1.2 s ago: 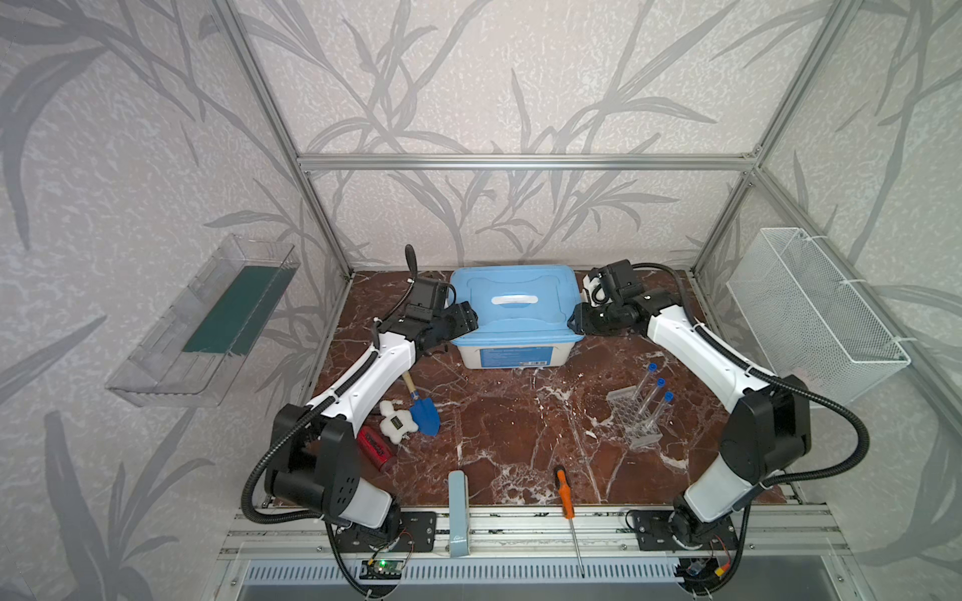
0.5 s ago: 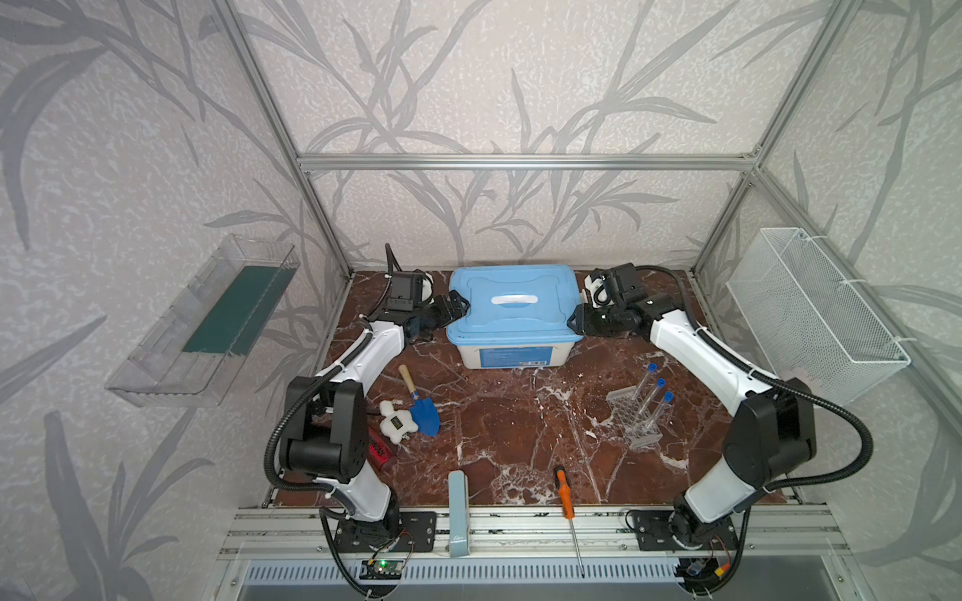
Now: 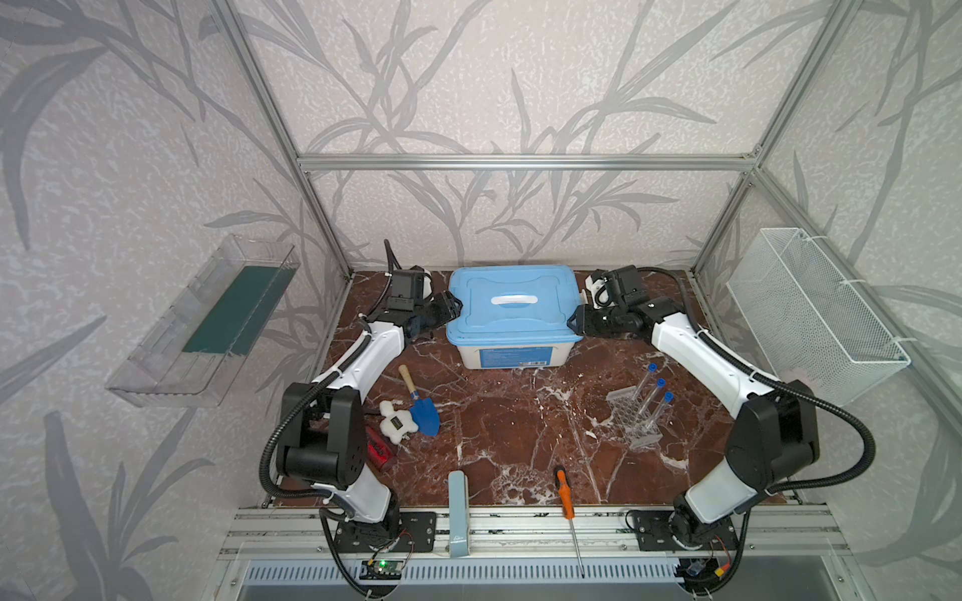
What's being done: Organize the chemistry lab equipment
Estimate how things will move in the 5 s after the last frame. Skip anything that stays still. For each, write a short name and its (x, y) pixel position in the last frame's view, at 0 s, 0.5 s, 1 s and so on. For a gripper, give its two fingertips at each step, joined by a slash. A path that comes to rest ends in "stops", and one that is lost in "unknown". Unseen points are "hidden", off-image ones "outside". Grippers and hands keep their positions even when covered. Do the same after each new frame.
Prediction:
robot's left gripper: (445, 313)/(463, 305) (447, 313)/(465, 309) (448, 311)/(462, 309) (451, 309)/(464, 308) (448, 309)/(462, 307) (448, 308)/(462, 306) (447, 307)/(461, 306) (446, 307)/(459, 305) (441, 310)/(464, 305) (392, 327)/(428, 313) (357, 351)/(395, 335)
robot's right gripper: (567, 325)/(583, 327) (568, 324)/(590, 326) (572, 322)/(596, 326) (570, 320)/(597, 326) (562, 305)/(586, 315) (558, 291)/(577, 303) (557, 300)/(574, 303) (557, 308)/(573, 308) (564, 308)/(588, 307) (621, 306)/(660, 310) (648, 335)/(686, 346)

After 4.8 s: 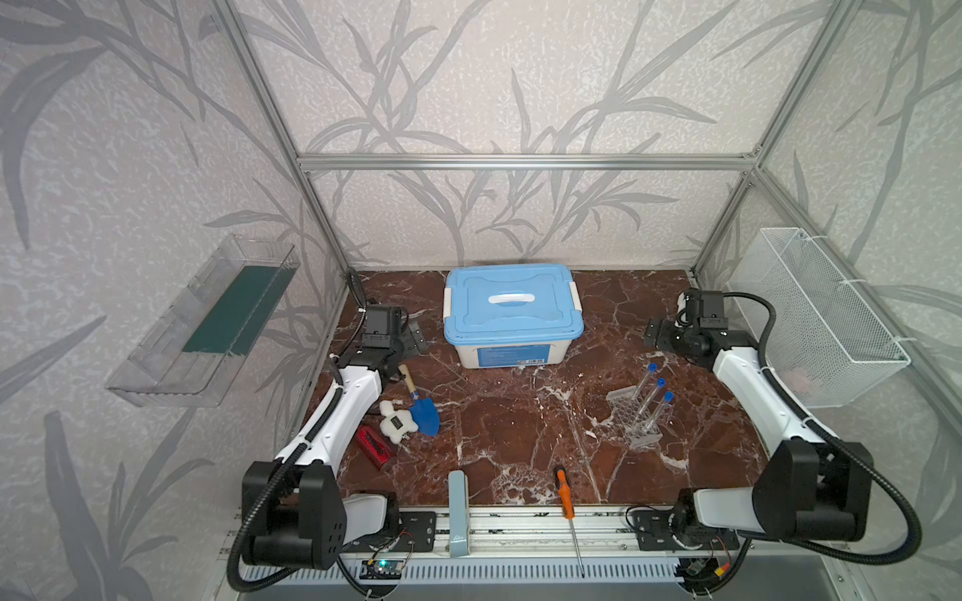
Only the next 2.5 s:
robot's left gripper: (377, 350)/(414, 334) (358, 359)/(393, 347) (364, 355)/(398, 344) (376, 349)/(411, 342) stops
robot's right gripper: (646, 332)/(684, 343) (646, 336)/(682, 347) (639, 339)/(675, 347) (621, 351)/(657, 350) stops

